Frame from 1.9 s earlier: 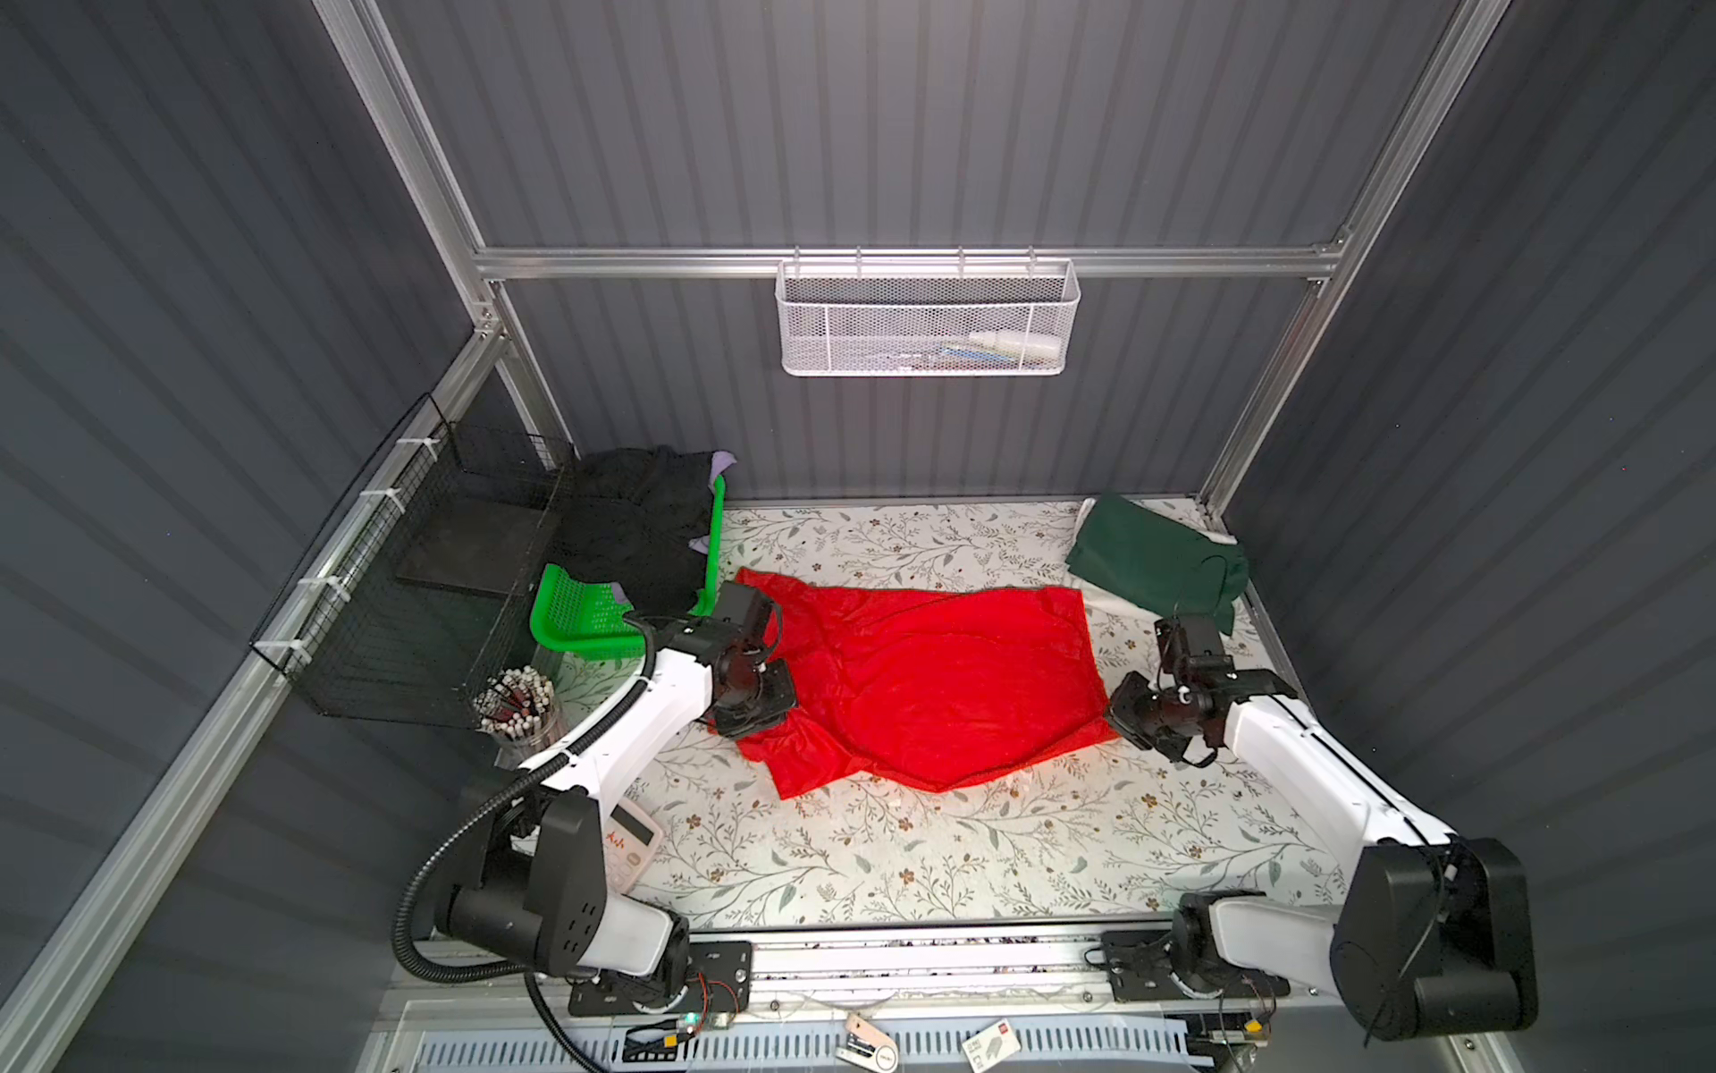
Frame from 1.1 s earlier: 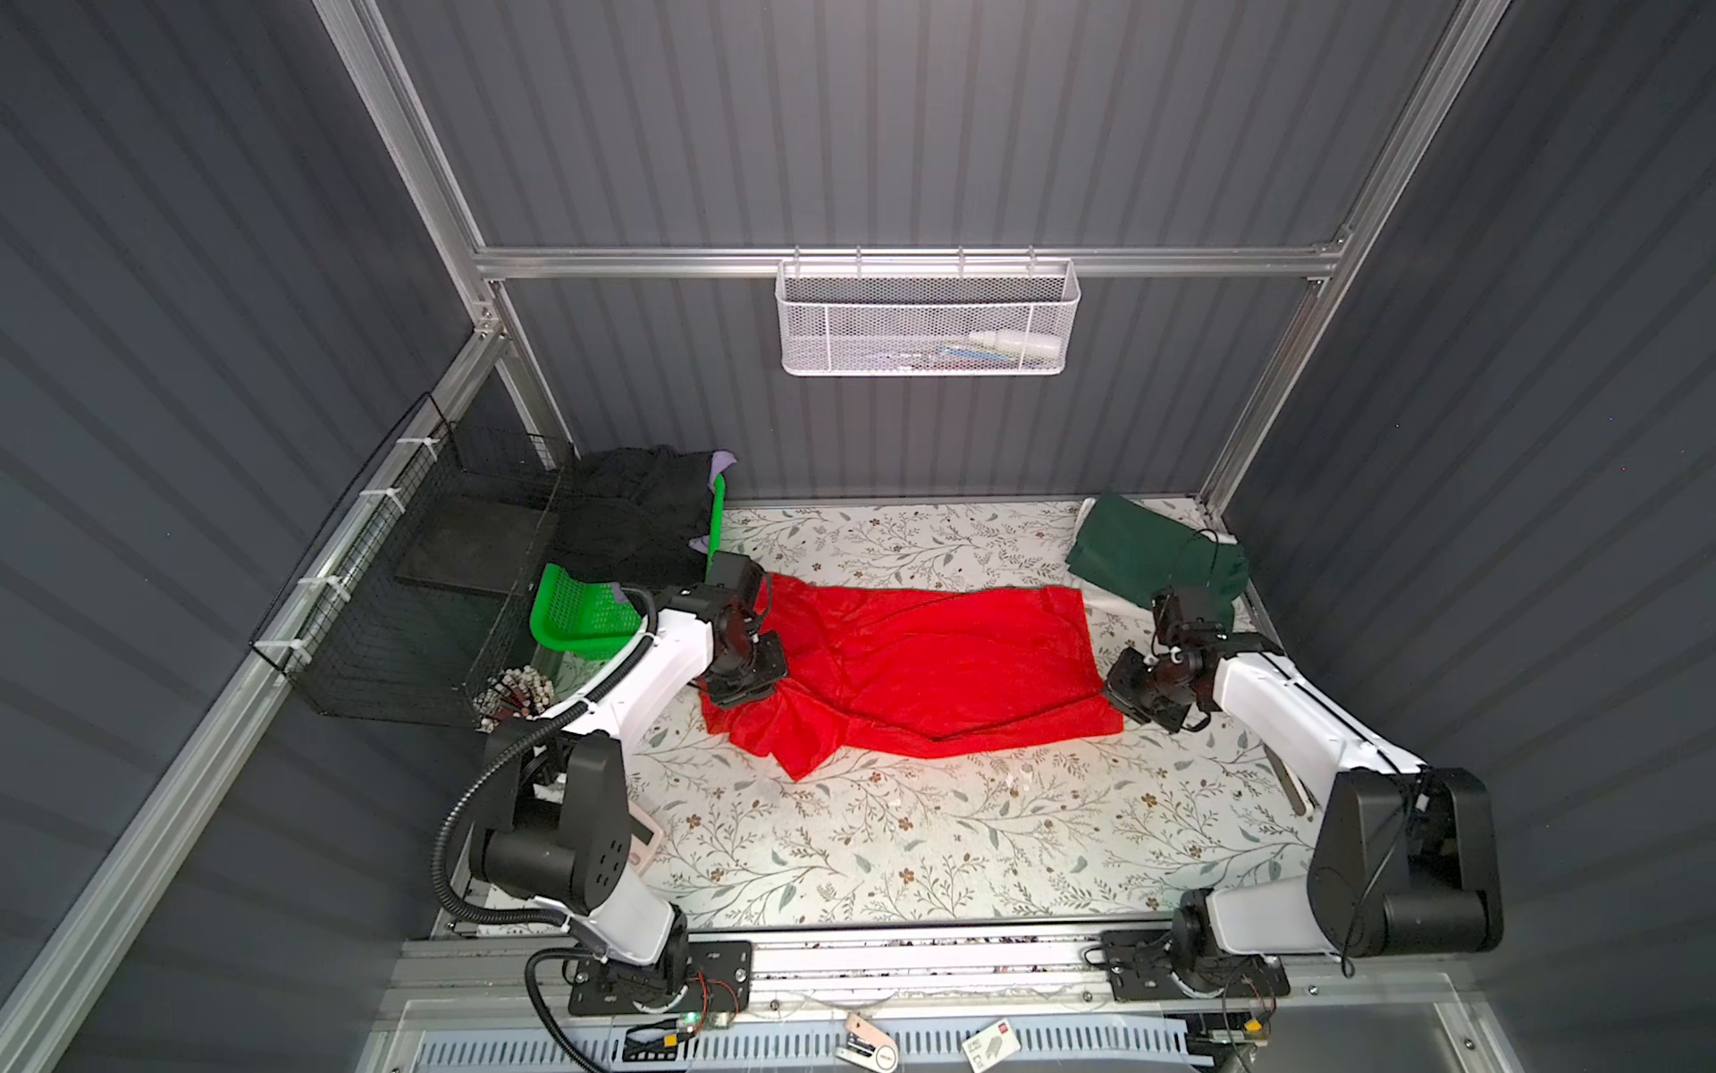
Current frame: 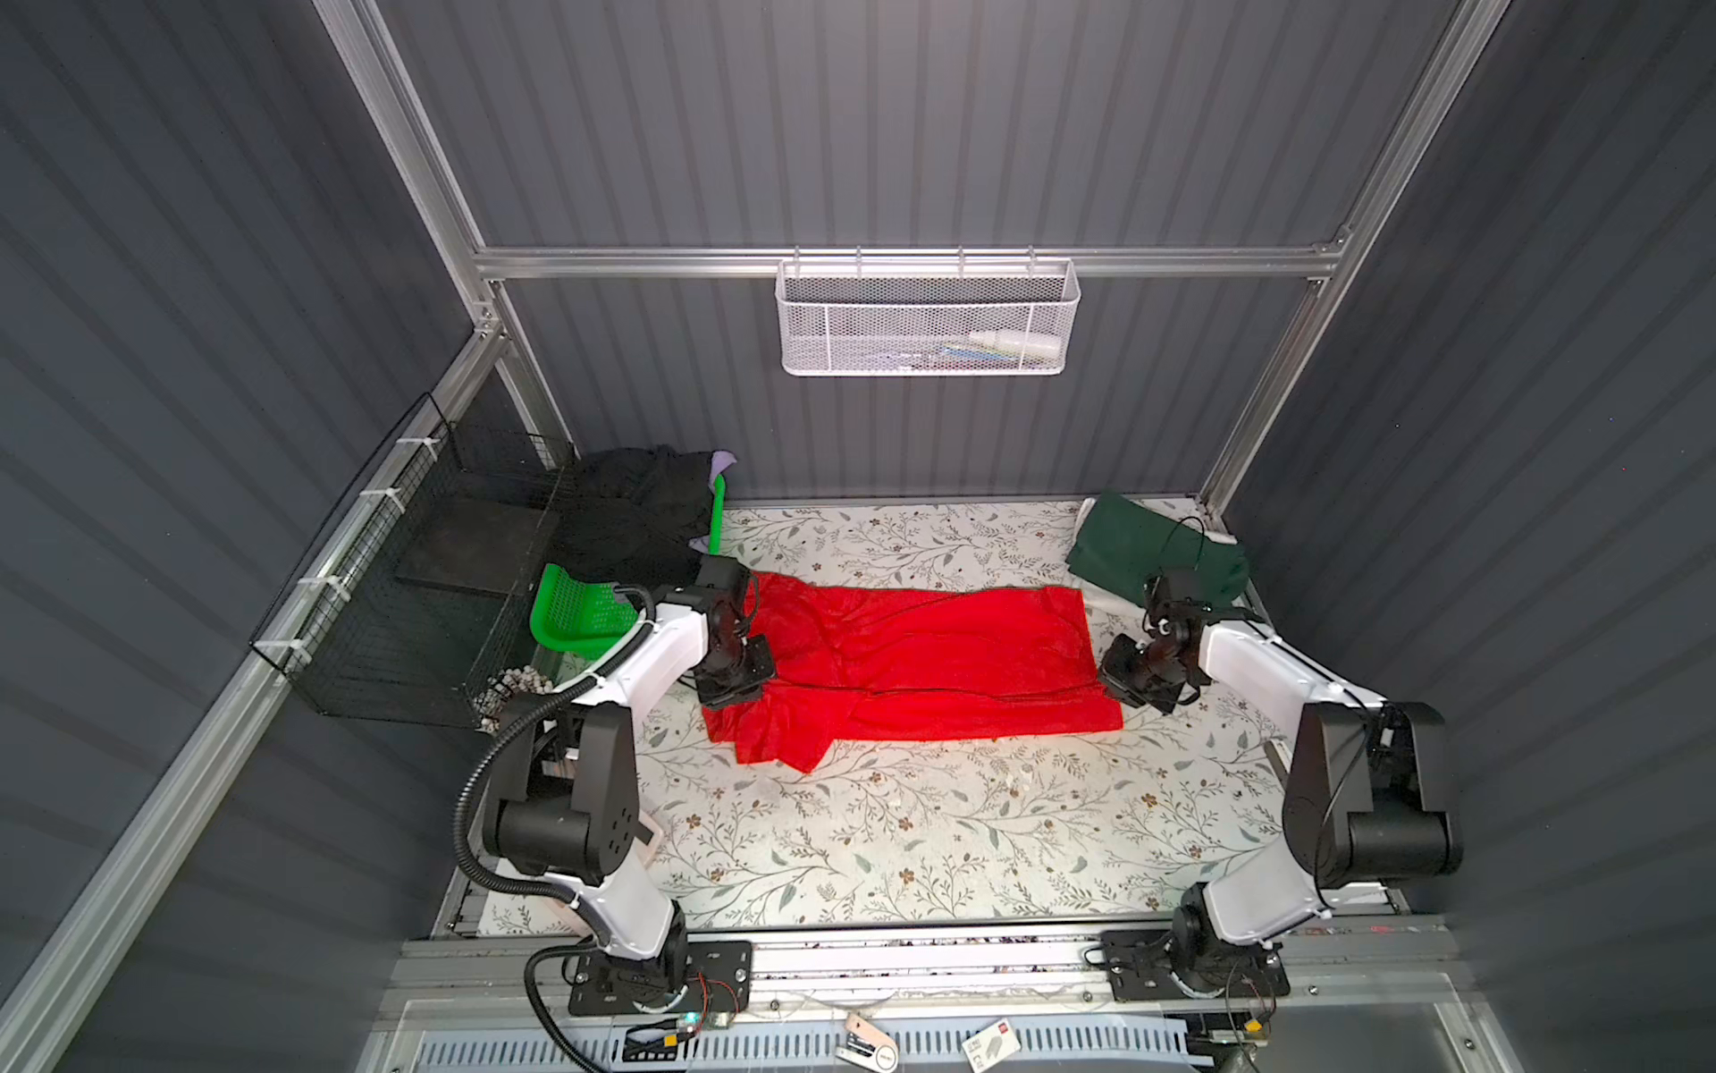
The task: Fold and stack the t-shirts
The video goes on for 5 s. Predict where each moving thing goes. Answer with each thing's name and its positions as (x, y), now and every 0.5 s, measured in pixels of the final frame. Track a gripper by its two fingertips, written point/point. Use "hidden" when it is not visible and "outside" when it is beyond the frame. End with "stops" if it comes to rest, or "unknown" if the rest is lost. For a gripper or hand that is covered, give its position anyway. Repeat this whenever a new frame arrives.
robot's left gripper: (758, 695)/(759, 695) (746, 694)/(762, 688) (700, 693)/(754, 673) (708, 750)/(747, 725) (731, 749)/(762, 726) (737, 754)/(766, 732) (740, 751)/(770, 732) (738, 755)/(766, 740) (726, 749)/(754, 736) (730, 731)/(760, 718) (750, 710)/(781, 699)
robot's right gripper: (1107, 692)/(1108, 693) (1094, 673)/(1119, 690) (1049, 669)/(1091, 689) (870, 691)/(903, 694) (817, 739)/(845, 733) (812, 771)/(840, 764) (810, 763)/(834, 759) (817, 762)/(821, 762) (821, 746)/(822, 746) (824, 672)/(824, 672) (829, 625)/(830, 625)

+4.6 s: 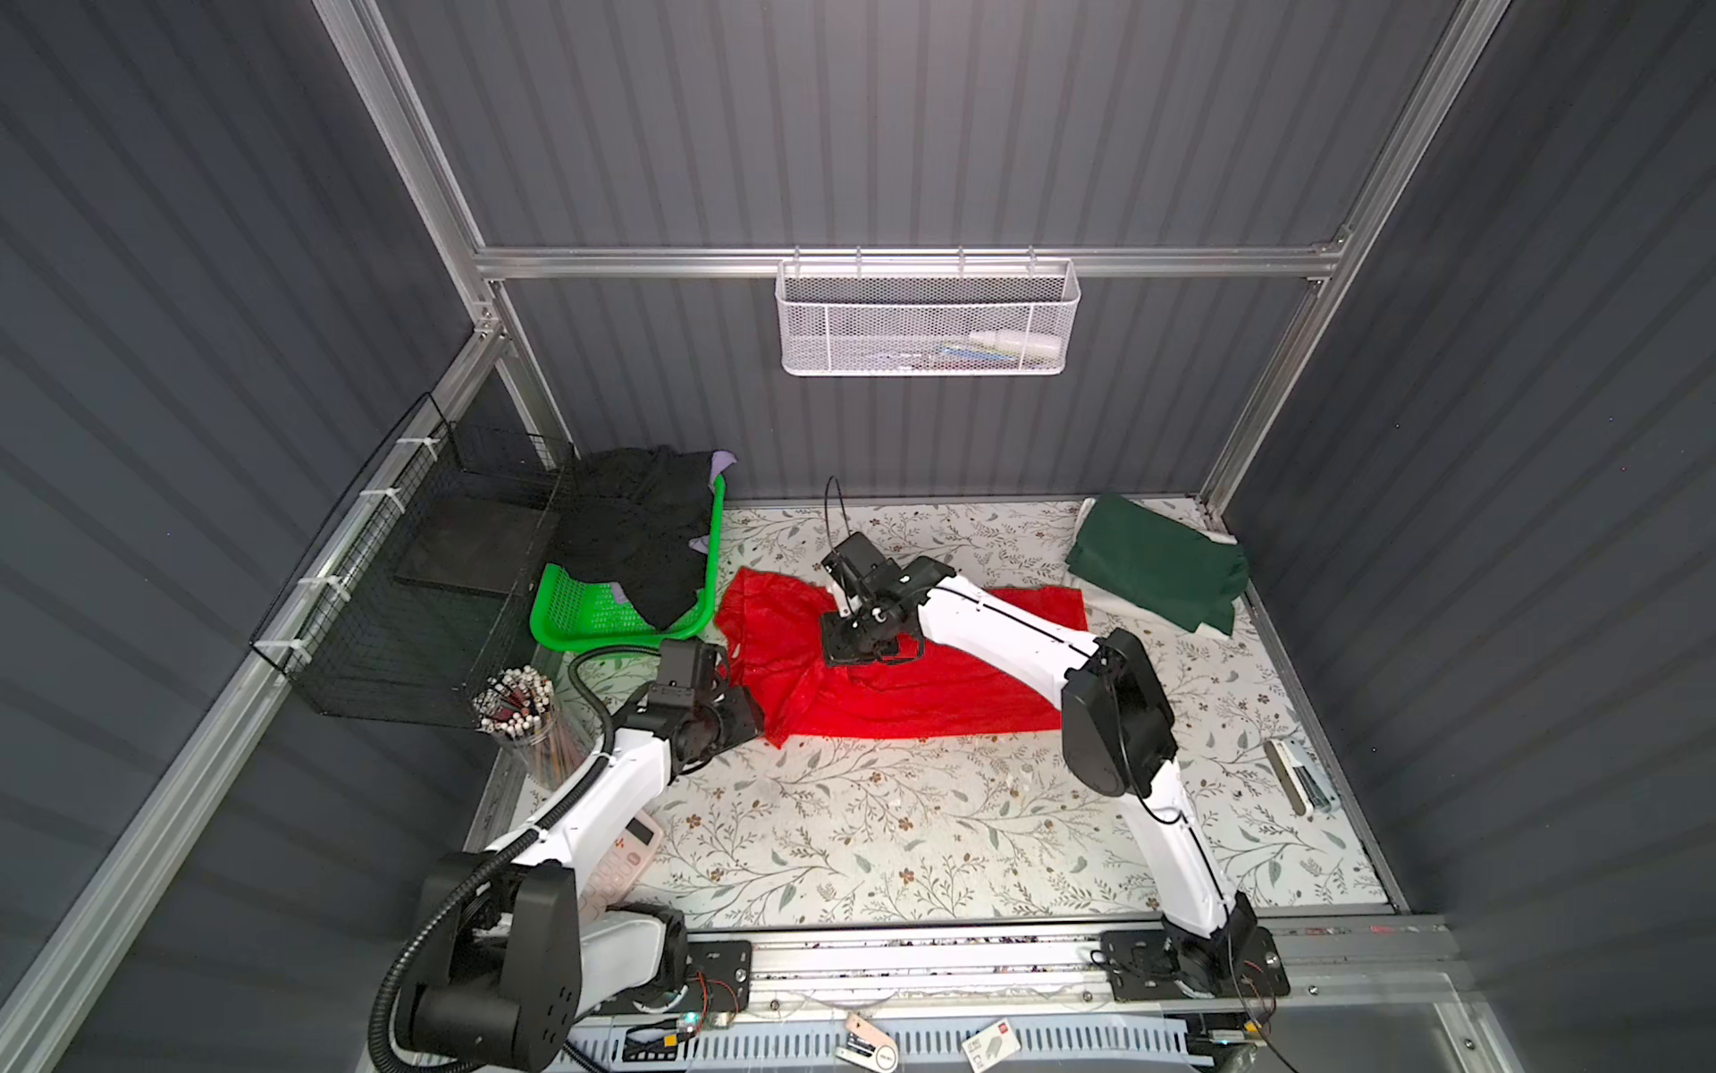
robot's left gripper: (732, 728)/(763, 714) (759, 709)/(791, 698) (797, 705)/(828, 698) (827, 708)/(857, 706) (808, 713)/(829, 713) (809, 696)/(810, 696) (791, 652)/(792, 652) (774, 639)/(775, 639) (746, 599)/(777, 597) (757, 629)/(819, 628) (764, 650)/(823, 646)
robot's right gripper: (829, 658)/(830, 657) (830, 632)/(831, 632) (873, 621)/(922, 631) (947, 610)/(996, 630) (955, 610)/(1003, 631) (959, 615)/(1007, 638) (965, 633)/(1015, 653) (979, 649)/(1031, 666) (988, 659)/(1043, 673) (989, 636)/(1050, 643) (984, 656)/(1043, 662)

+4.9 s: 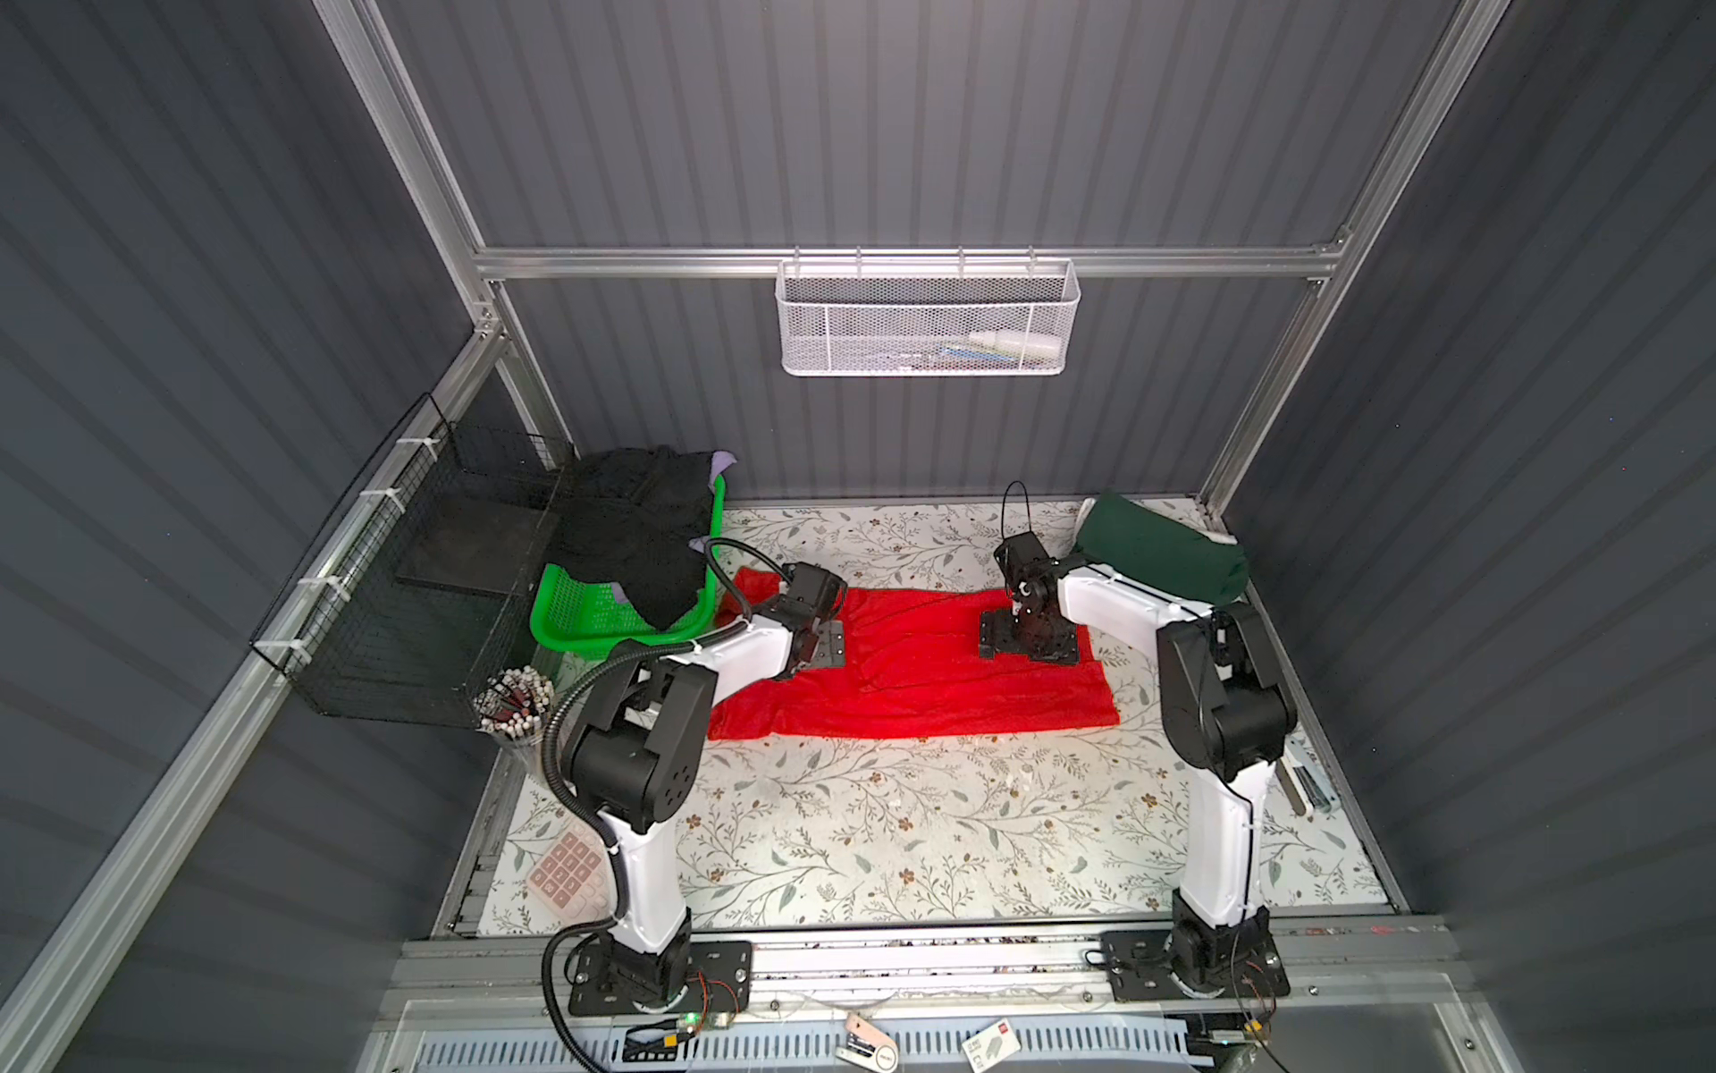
red t-shirt: (909, 660) (925, 660) (940, 660) (963, 665) (968, 669) (965, 676) (968, 695) stops
robot's left gripper: (763, 647)/(823, 644) (781, 628)/(837, 623) (822, 593)/(876, 596) (893, 586)/(942, 596) (943, 595)/(983, 610) (960, 584)/(997, 599) (951, 566)/(990, 577) (947, 565)/(986, 577) (911, 515)/(962, 529) (847, 578)/(906, 587) (865, 594)/(915, 603)
robot's right gripper: (986, 654)/(1045, 659) (984, 673)/(1044, 679) (966, 708)/(1025, 707) (935, 739)/(991, 728) (919, 742)/(971, 729) (898, 749)/(949, 738) (914, 789)/(970, 782) (928, 762)/(989, 757) (1020, 746)/(1075, 759) (1042, 783)/(1090, 795) (1033, 773)/(1072, 784)

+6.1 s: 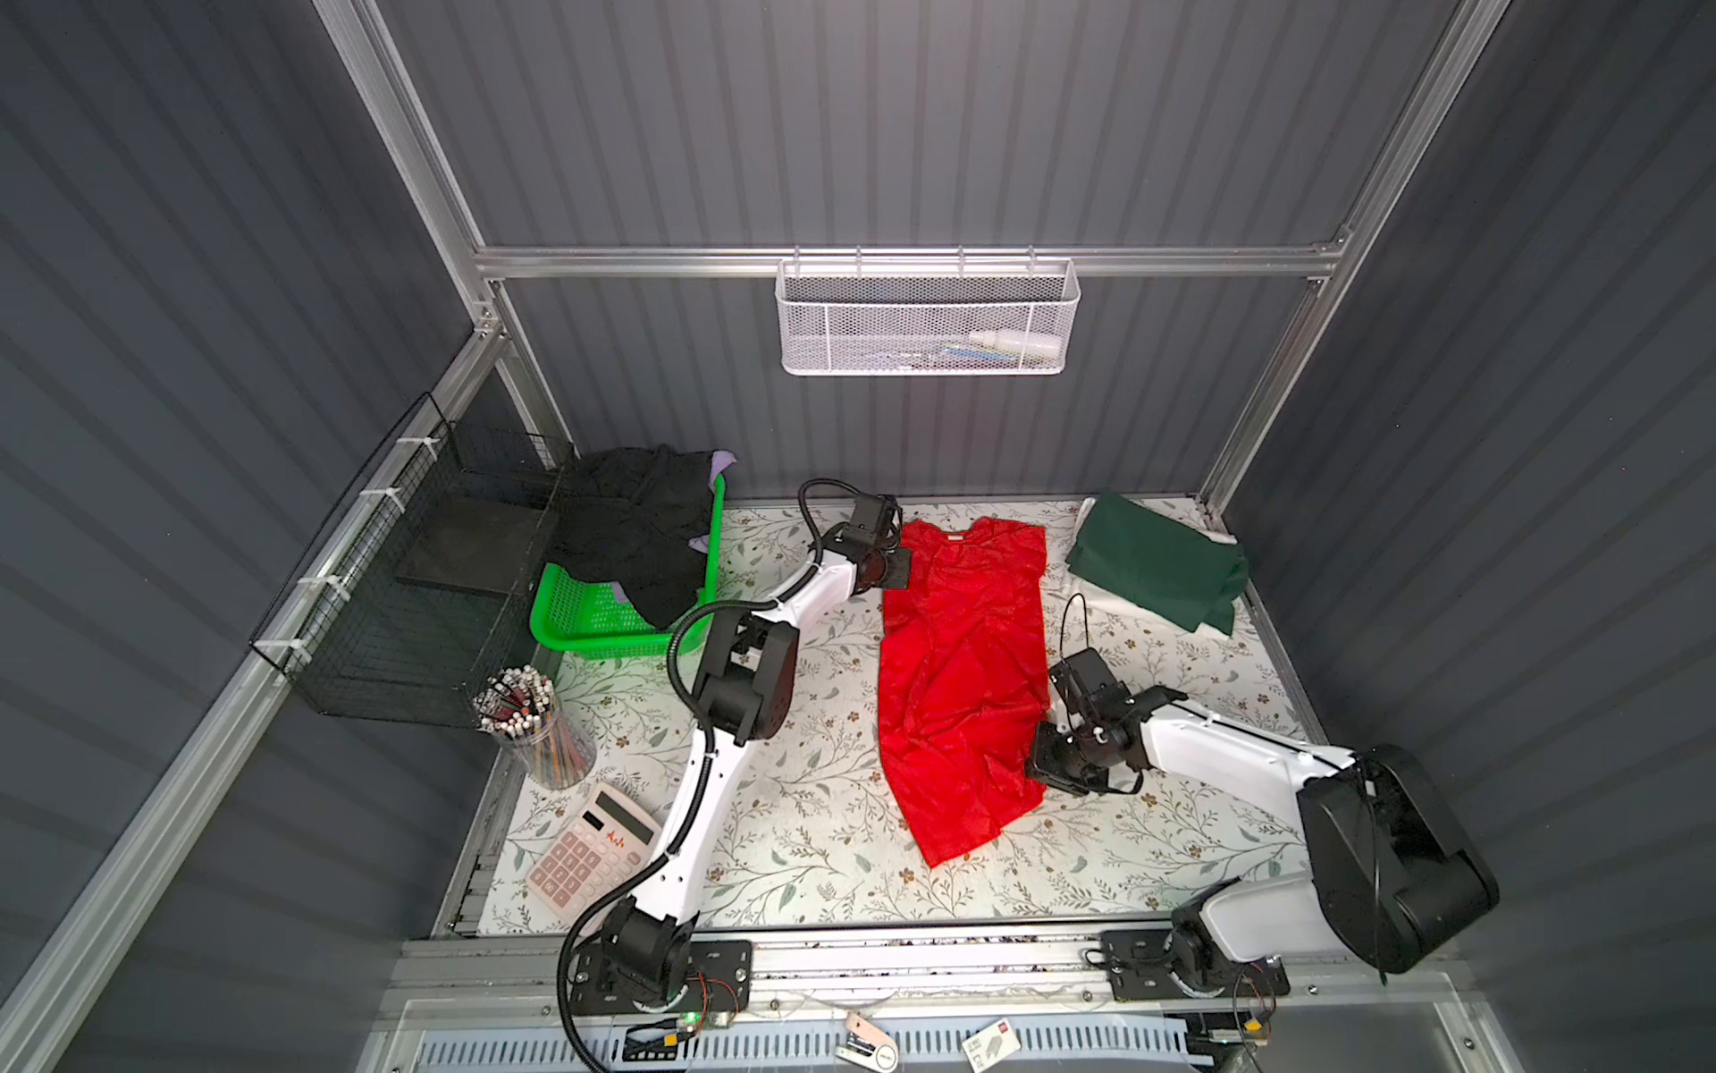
robot's left gripper: (893, 569)/(894, 569) (854, 547)/(855, 547) (844, 545)/(875, 543) (818, 591)/(870, 586) (818, 652)/(876, 655) (826, 751)/(878, 759) (859, 791)/(905, 803) (875, 813)/(910, 823) (893, 828)/(894, 828) (876, 825)/(876, 825) (871, 817)/(871, 817)
robot's right gripper: (1024, 775)/(1043, 782) (1014, 791)/(1024, 796) (1017, 819)/(1046, 833) (1043, 800)/(1076, 818) (1033, 789)/(1063, 800) (1038, 790)/(1054, 796) (1036, 788)/(1061, 796) (1036, 790)/(1059, 797) (1040, 793)/(1042, 794) stops

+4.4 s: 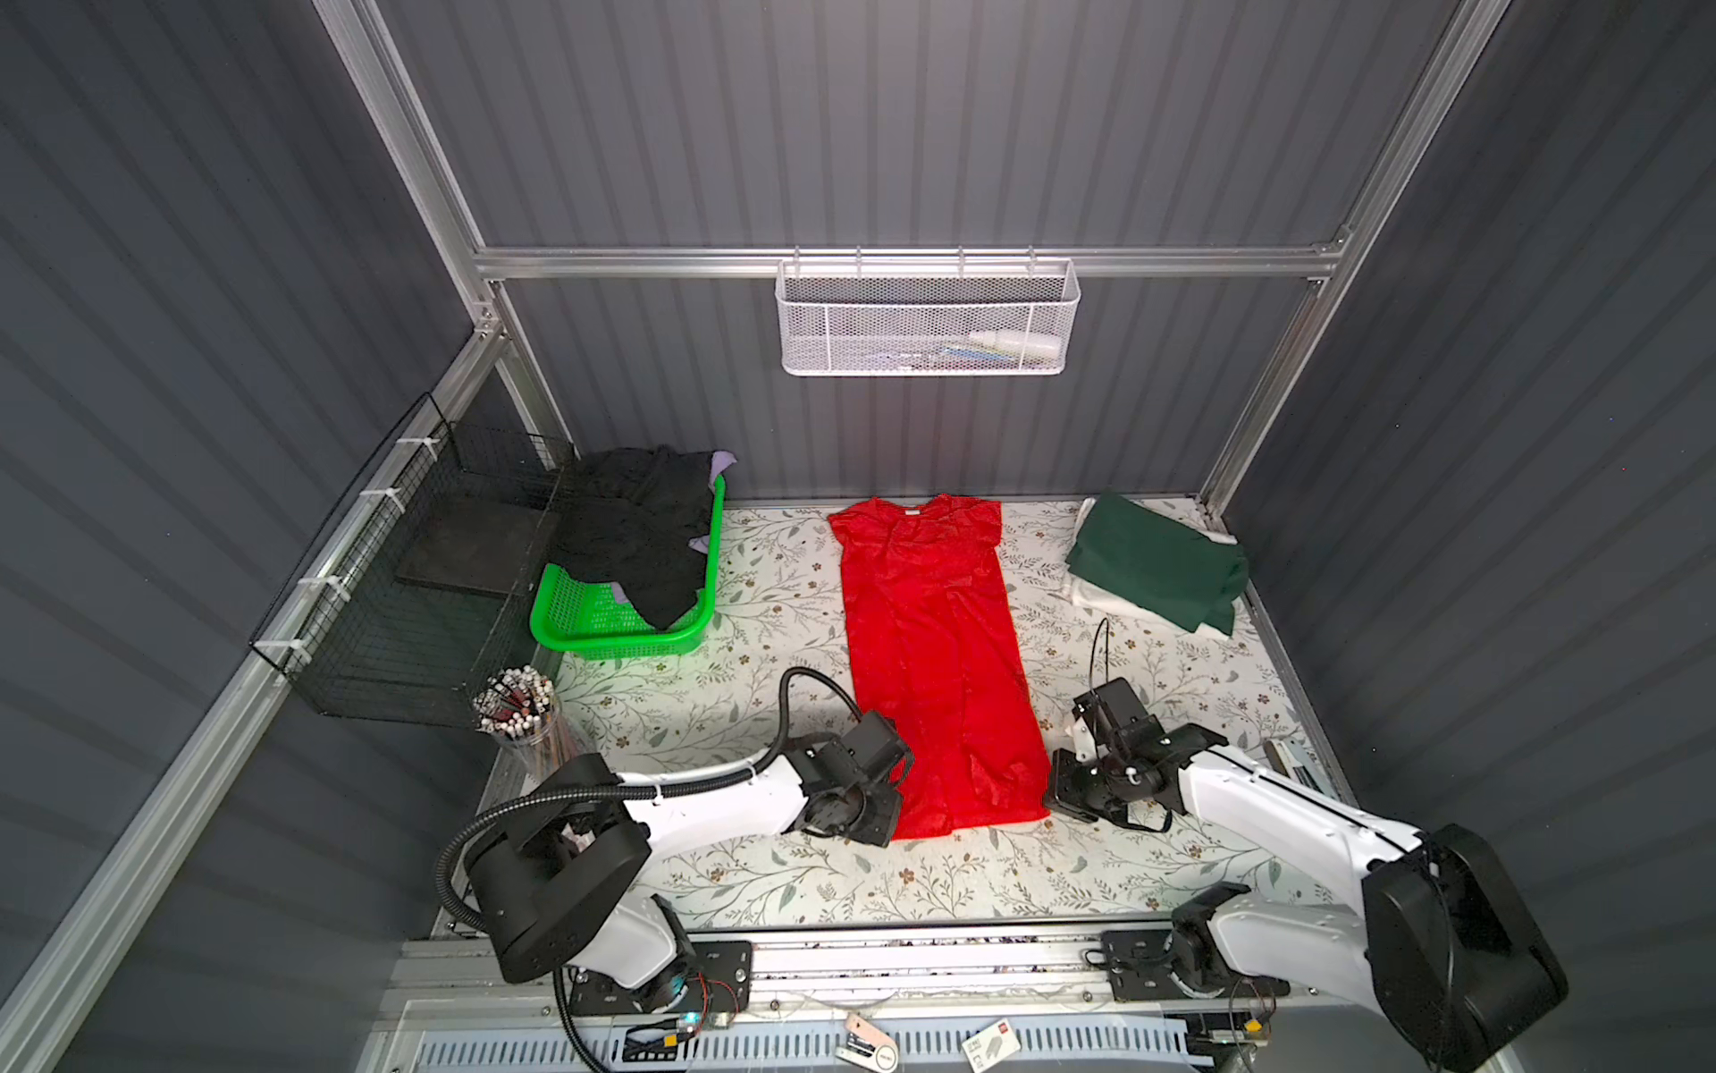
red t-shirt: (938, 671) (936, 666) (931, 665) (932, 670) (930, 657) (930, 630) (929, 621) stops
robot's left gripper: (879, 824)/(880, 824) (872, 817)/(873, 817) (868, 805)/(869, 805) (854, 798)/(854, 799) (847, 768)/(848, 768) (850, 695)/(851, 695) (850, 644)/(851, 644) (855, 608)/(855, 608) (817, 605)/(861, 604) (835, 644)/(880, 648) (868, 629)/(904, 637)
robot's right gripper: (1045, 802)/(1046, 803) (1040, 794)/(1041, 794) (1026, 790)/(1027, 790) (1025, 806)/(1026, 806) (1024, 774)/(1025, 774) (1021, 693)/(1022, 693) (1003, 652)/(1004, 653) (990, 615)/(991, 616) (984, 603)/(1011, 614) (1001, 662)/(1032, 675) (1007, 686)/(1037, 700)

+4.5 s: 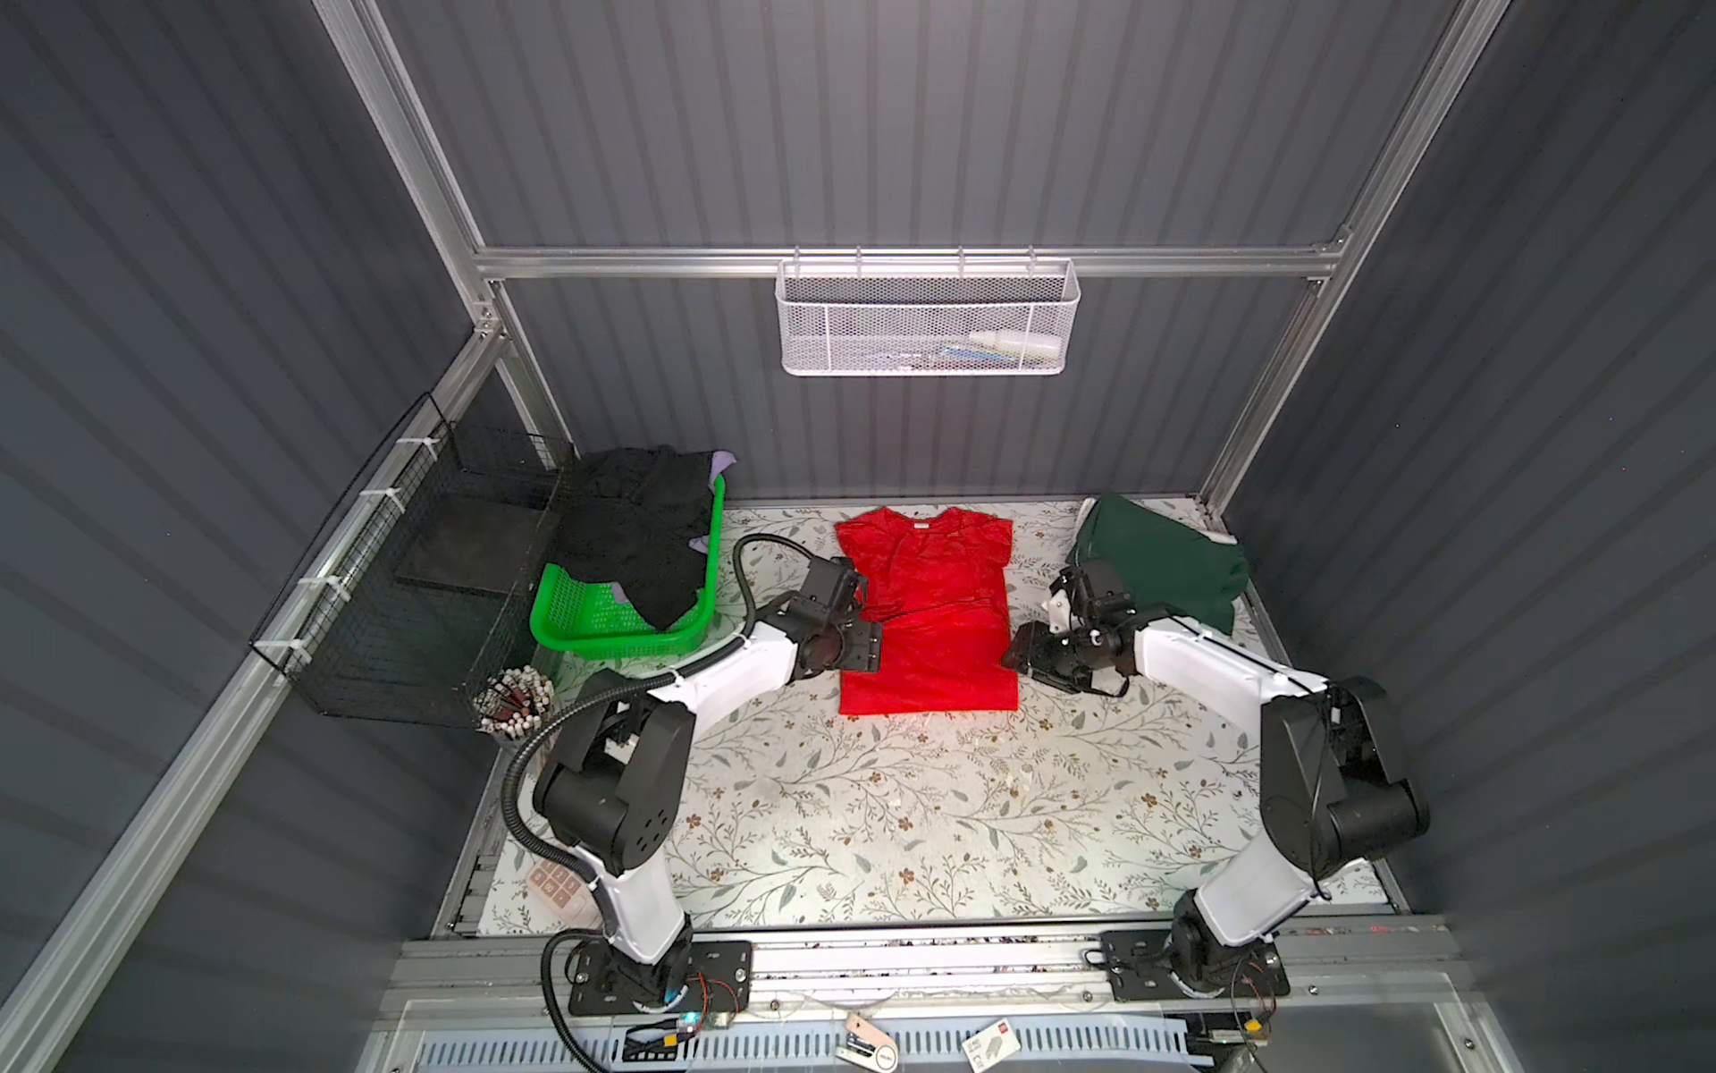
robot's left gripper: (835, 644)/(880, 648) (868, 629)/(904, 637) (875, 598)/(906, 608) (854, 554)/(910, 567) (807, 612)/(869, 617) (810, 680)/(862, 677) (824, 717)/(869, 709) (849, 711)/(872, 705) (868, 703)/(869, 703) (854, 681)/(855, 681) (848, 659)/(849, 659)
robot's right gripper: (1001, 662)/(1032, 675) (1007, 686)/(1037, 700) (1009, 684)/(1038, 697) (1005, 686)/(1052, 709) (1005, 692)/(1045, 714) (1001, 701)/(1033, 721) (997, 696)/(1022, 714) (994, 694)/(1013, 709) (1001, 699)/(1003, 701) (1007, 670)/(1009, 671) (1012, 655)/(1014, 656)

